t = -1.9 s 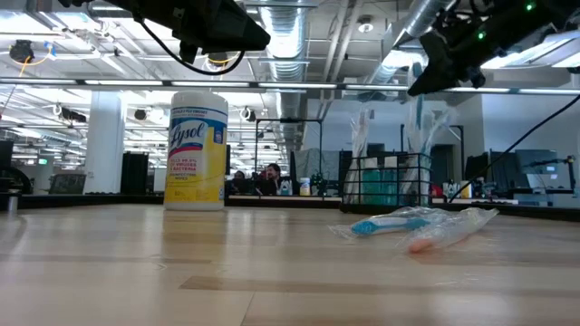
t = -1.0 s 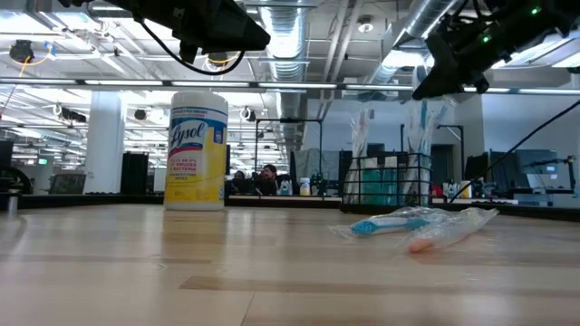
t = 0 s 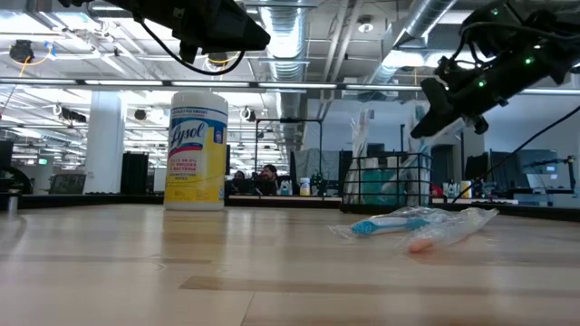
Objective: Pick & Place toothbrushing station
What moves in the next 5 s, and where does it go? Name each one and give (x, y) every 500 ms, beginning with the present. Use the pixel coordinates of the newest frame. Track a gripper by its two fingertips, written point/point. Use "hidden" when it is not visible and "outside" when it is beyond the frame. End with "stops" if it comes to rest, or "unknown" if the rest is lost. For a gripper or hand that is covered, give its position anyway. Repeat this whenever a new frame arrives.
robot's left gripper: (266, 44)/(269, 40) (266, 44)/(269, 40) (266, 44)/(269, 40) (266, 44)/(269, 40) (266, 44)/(269, 40) (277, 46)/(279, 41) (347, 60)/(350, 53) (374, 144)/(381, 138) (385, 193)/(398, 189) (383, 202)/(398, 198) (383, 226)/(391, 225)
robot's right gripper: (412, 135)/(412, 136) (404, 119)/(406, 120) (411, 129)/(414, 130) (410, 126)/(414, 128) (405, 104)/(413, 109) (400, 66)/(404, 73) (416, 57)/(416, 66) (412, 76)/(413, 85) (410, 87)/(411, 94) stops

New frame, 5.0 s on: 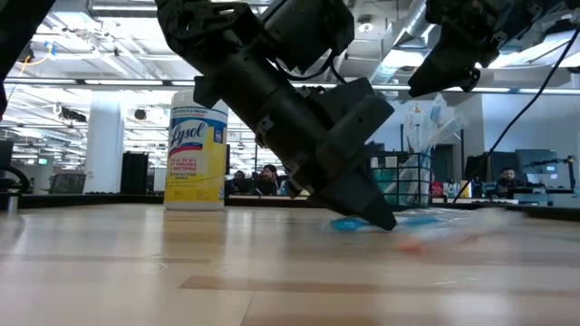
wrapped blue toothbrush: (403, 222) (410, 174) (348, 100) (333, 60) (319, 20) (312, 3) (311, 3) (309, 2) (307, 3) (325, 21) (372, 53)
wrapped orange toothbrush: (459, 231) (480, 235) stops
robot's left gripper: (383, 226)/(391, 225) (385, 183)/(386, 183) (339, 109)/(339, 108) (295, 37)/(296, 35) (300, 9)/(300, 8) (300, 7)/(300, 6) (301, 2)/(301, 1) (300, 1)/outside (300, 5)/outside (296, 5)/outside (297, 10)/outside
robot's right gripper: (410, 86)/(410, 94) (410, 87)/(411, 95) (393, 50)/(393, 60) (379, 19)/(379, 32) outside/(354, 11) outside outside outside outside outside (383, 23)/(383, 23)

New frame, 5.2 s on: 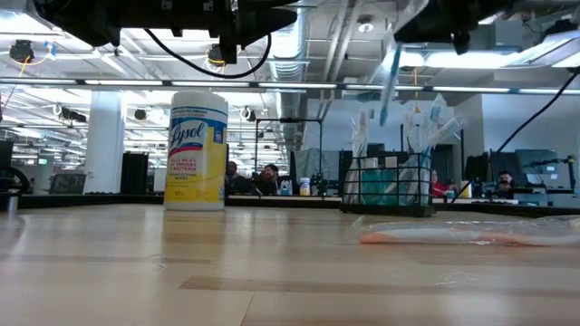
wrapped blue toothbrush: (391, 65) (414, 86) (417, 100) (406, 120) (402, 126) (401, 135) (403, 147) stops
robot's left gripper: (297, 14)/outside (297, 15)/outside (297, 16)/outside (297, 16)/outside (297, 17)/(301, 0) (297, 18)/outside (297, 21)/(301, 4) stops
robot's right gripper: (395, 37)/(395, 38) (411, 61)/(411, 61) (415, 74)/(415, 74) (399, 90)/(399, 90) (396, 98)/(396, 98) (394, 111)/(394, 111) (391, 127)/(391, 127) (396, 133)/(399, 134) (396, 123)/(401, 125) (405, 102)/(411, 107) (432, 90)/(430, 100)

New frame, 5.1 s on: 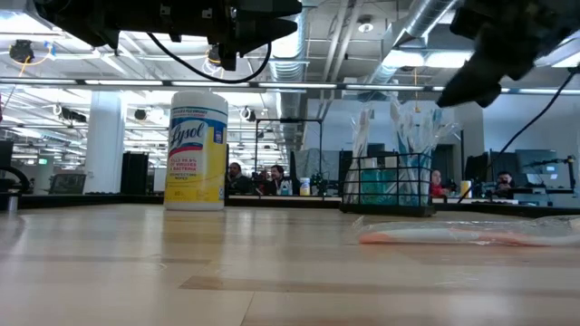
wrapped orange toothbrush: (480, 235) (480, 235) (478, 231) (475, 227) (473, 223) (472, 212) (429, 175) (402, 155) (391, 150) (381, 145) (377, 145)
robot's left gripper: (297, 25)/(301, 8) (297, 26)/(301, 9) (297, 26)/(301, 9) (297, 26)/(301, 10) (297, 28)/(301, 12) (298, 33)/(301, 16) (304, 30)/(304, 8) (348, 48)/(346, 23) (397, 95)/(397, 72) (393, 119)/(399, 105) (404, 99)/(410, 87)
robot's right gripper: (441, 92)/(436, 102) (523, 151)/(510, 161) outside/(570, 194) outside outside outside (523, 119)/(523, 119) (449, 68)/(449, 68) (440, 78)/(440, 78) (430, 68)/(430, 68) (426, 67)/(426, 67)

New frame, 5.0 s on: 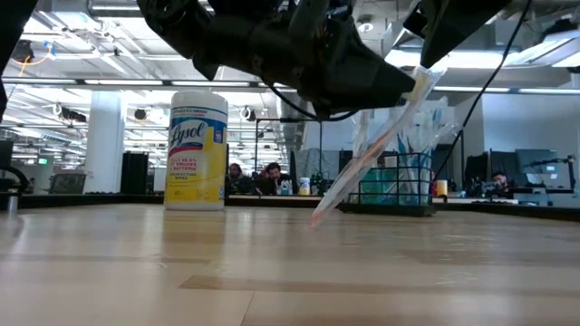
wrapped orange toothbrush: (377, 145) (372, 145) (358, 129) (343, 113) (328, 83) (317, 80) (331, 81) (335, 89) (340, 96) (352, 109) (355, 117)
robot's left gripper: (404, 99)/(410, 87) (410, 132)/(417, 124) (419, 120)/(420, 120) (400, 119)/(400, 119) (351, 66)/(351, 66) (334, 62)/(334, 62) (339, 67)/(339, 67) (351, 79)/(351, 79) (349, 80)/(349, 80) (364, 82)/(364, 82) (366, 93)/(366, 93)
robot's right gripper: (426, 67)/(426, 67) (419, 63)/(419, 63) (419, 64)/(419, 64) (407, 49)/(407, 49) (394, 19)/(394, 19) (390, 20)/(390, 20) (390, 30)/(390, 30) (388, 41)/(388, 41) (383, 48)/(383, 48) stops

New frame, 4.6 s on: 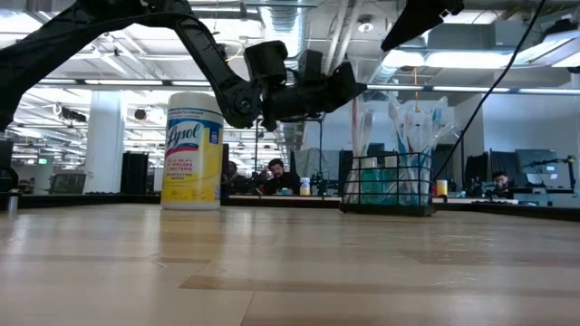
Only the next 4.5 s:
wrapped orange toothbrush: (355, 112) (354, 118) (354, 127) (353, 137) (353, 143) (353, 147) stops
robot's left gripper: (364, 86)/(365, 85) (366, 95)/(366, 95) (367, 98)/(367, 97) (365, 111)/(365, 111) (361, 118)/(361, 118) (361, 127)/(363, 126) (360, 128)/(366, 125) (359, 119)/(369, 114) (351, 93)/(361, 87) (348, 54)/(357, 44)

